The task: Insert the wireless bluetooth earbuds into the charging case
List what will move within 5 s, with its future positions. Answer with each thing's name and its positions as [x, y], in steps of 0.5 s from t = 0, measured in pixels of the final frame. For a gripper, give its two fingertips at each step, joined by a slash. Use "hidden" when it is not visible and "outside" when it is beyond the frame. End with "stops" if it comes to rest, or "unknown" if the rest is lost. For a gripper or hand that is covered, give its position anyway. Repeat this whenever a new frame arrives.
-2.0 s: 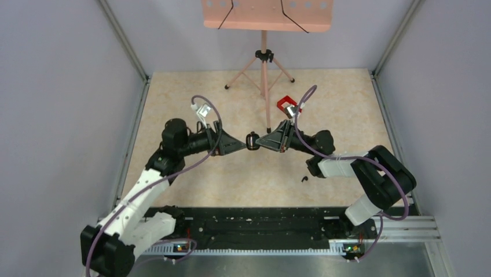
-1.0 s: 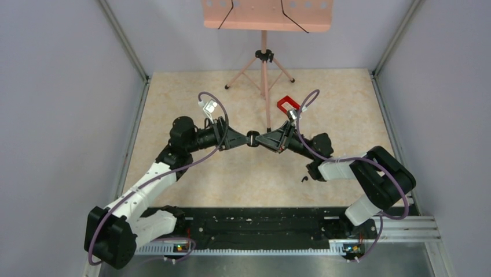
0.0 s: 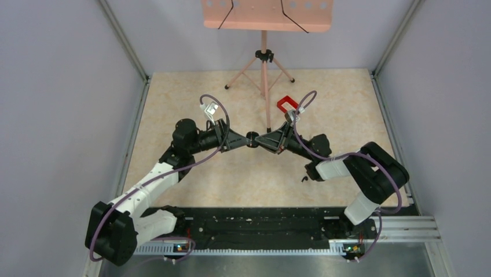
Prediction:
black charging case: [252, 139] [252, 139] [252, 139] [249, 139] [247, 146] [250, 157] [258, 160] [262, 164] [262, 164] [264, 163] [267, 159]
black earbud: [305, 179] [305, 179] [305, 179] [305, 179] [305, 179] [305, 179] [305, 179] [304, 179] [303, 178] [293, 164] [285, 151]
robot's left gripper: [249, 142]/[251, 141] [250, 141]/[251, 140] [249, 141]/[250, 140] [247, 140]/[248, 139] [242, 147]/[244, 146] [247, 158]/[249, 157] [256, 161]/[257, 160] [259, 164]/[260, 164] [259, 165]/[260, 164] [261, 164]/[262, 163] [265, 158]/[266, 157]
robot's right gripper: [254, 138]/[254, 139] [255, 138]/[254, 140] [255, 139]/[254, 141] [255, 142]/[254, 145] [262, 148]/[267, 152] [297, 167]/[306, 171] [306, 180]/[313, 184] [304, 178]/[309, 181] [305, 177]/[307, 177] [296, 162]/[297, 162] [287, 147]/[288, 147]

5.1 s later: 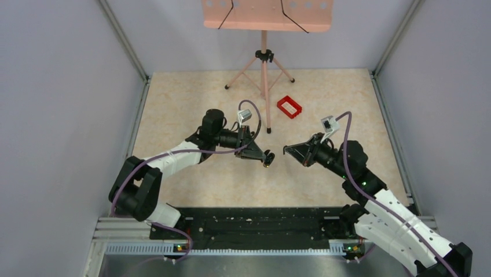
black charging case: [268, 158] [269, 156] [270, 152] [267, 151] [268, 153] [269, 152] [270, 150] stops
black earbud: [285, 150] [282, 149] [278, 147] [279, 146] [279, 147] [275, 148] stops
robot's left gripper: [265, 158]/[266, 157] [266, 156]/[267, 155] [267, 152]/[268, 150] [265, 151]/[265, 150] [261, 154]/[262, 155] [266, 152]/[267, 151] [269, 147]/[269, 145] stops
robot's right gripper: [287, 147]/[287, 147] [283, 148]/[284, 148] [280, 144]/[281, 144] [279, 143]/[280, 143] [297, 144]/[298, 144] [277, 147]/[278, 146] [276, 144]/[277, 143] stops

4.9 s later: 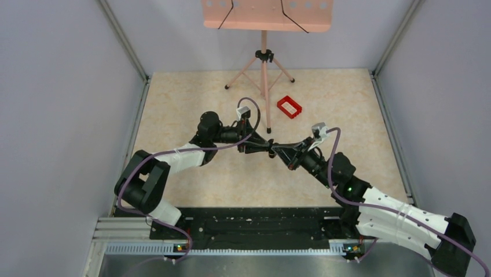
robot's right gripper: [274, 145]/[274, 145] [275, 147]/[276, 146] [273, 149]/[273, 148] [270, 150]/[270, 149] [270, 152]/[271, 151] [268, 154]/[271, 151] [268, 160]/[279, 152] [278, 154]/[292, 148] [279, 150]/[279, 150] [273, 157]/[274, 156] [274, 155]/[274, 155]

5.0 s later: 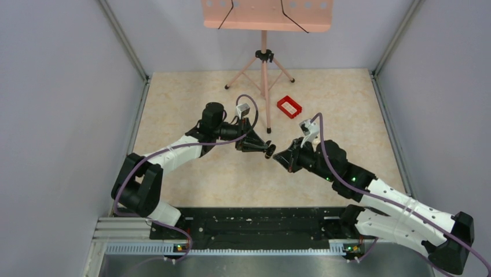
black charging case: [270, 150] [270, 150] [260, 148] [237, 144] [226, 146] [226, 146] [226, 147] [226, 148] [229, 149] [233, 151] [236, 152]
robot's left gripper: [266, 148]/[267, 147] [266, 148]/[267, 146] [262, 147]/[263, 146] [231, 145]/[232, 143] [223, 145]/[224, 143] [223, 146]/[224, 144] [223, 146]/[224, 144] [223, 147]/[224, 145] [228, 150]/[229, 148] [232, 151]/[234, 149] [234, 151]/[235, 149]
robot's right gripper: [274, 155]/[274, 155] [273, 152]/[274, 152] [279, 147]/[283, 146] [269, 144]/[277, 144] [252, 136]/[259, 136] [251, 132]/[257, 132] [250, 135]/[253, 135] [262, 145]/[264, 145] [284, 160]/[287, 160] [283, 165]/[289, 164] [281, 166]/[288, 168]

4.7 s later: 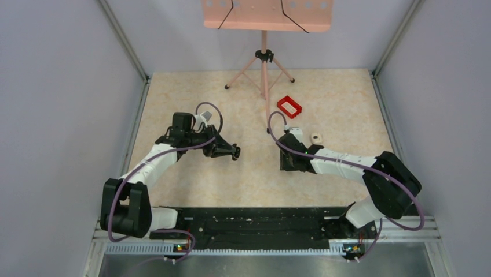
black charging case: [236, 152] [236, 151] [238, 151] [248, 154] [256, 156] stops
black earbud: hidden hidden [284, 166] [283, 157] [280, 150] [269, 149] [262, 148] stops
robot's left gripper: [233, 152]/[235, 150] [234, 151]/[235, 149] [234, 150]/[235, 148] [244, 156]/[246, 154] [254, 156]/[255, 154] [256, 153]/[256, 151] stops
robot's right gripper: [282, 165]/[289, 165] [281, 165]/[287, 167] [285, 163]/[287, 164] [285, 158]/[286, 159] [282, 145]/[282, 145] [268, 143]/[269, 143] [264, 147]/[265, 146] [264, 145]/[265, 144] [263, 146]/[264, 145] [262, 148]/[262, 148] [260, 151]/[262, 148]

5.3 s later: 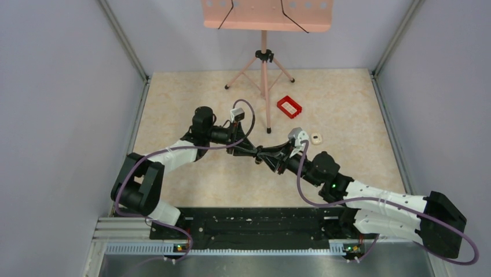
black charging case: [259, 155] [260, 154] [259, 155] [244, 158] [243, 162] [243, 162] [244, 162] [250, 163] [251, 156] stops
black earbud: [259, 153] [268, 166] [271, 184] [270, 190] hidden hidden hidden [277, 169] [270, 165] [265, 164] [260, 158]
robot's left gripper: [257, 153]/[257, 151] [258, 152]/[258, 150] [257, 154]/[258, 152] [242, 157]/[243, 155] [240, 160]/[242, 159] [240, 161]/[242, 159] [241, 162]/[242, 160] [249, 162]/[251, 162] [248, 156]/[250, 157] stops
robot's right gripper: [258, 153]/[261, 149] [256, 157]/[263, 149] [259, 154]/[274, 142] [278, 157]/[295, 156] [270, 195]/[281, 192] [266, 192]/[274, 191] [271, 190]/[272, 190] [282, 169]/[283, 169] [269, 167]/[270, 168] [264, 167]/[265, 167] [261, 159]/[261, 160]

